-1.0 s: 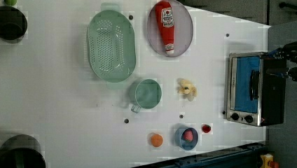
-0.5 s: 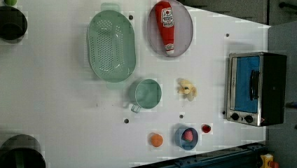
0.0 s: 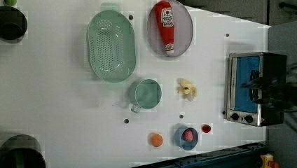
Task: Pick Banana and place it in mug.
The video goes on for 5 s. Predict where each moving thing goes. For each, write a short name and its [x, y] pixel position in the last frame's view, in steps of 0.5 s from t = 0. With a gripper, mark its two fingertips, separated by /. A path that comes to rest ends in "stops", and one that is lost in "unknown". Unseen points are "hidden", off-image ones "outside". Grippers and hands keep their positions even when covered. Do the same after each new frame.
yellow plush peeled banana: [187, 90] [187, 90] [187, 90] [189, 90] [196, 89] [202, 87] [237, 83] [218, 86] [194, 86] [170, 86] [149, 91]
black robot gripper: [241, 86]/[253, 100] [205, 94]/[211, 94] [192, 91]/[196, 91] [185, 97]/[189, 98] [192, 96]/[196, 97] [200, 94]/[203, 95] [232, 90]/[237, 92] [212, 95]/[216, 97] [189, 95]/[193, 98] [166, 96]/[170, 99] [151, 98]/[155, 101]

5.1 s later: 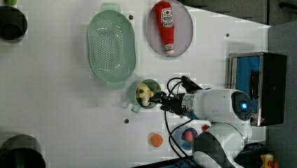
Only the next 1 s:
black robot gripper: [150, 99]/[154, 101] [154, 87]/[170, 101] [217, 75]/[231, 95]

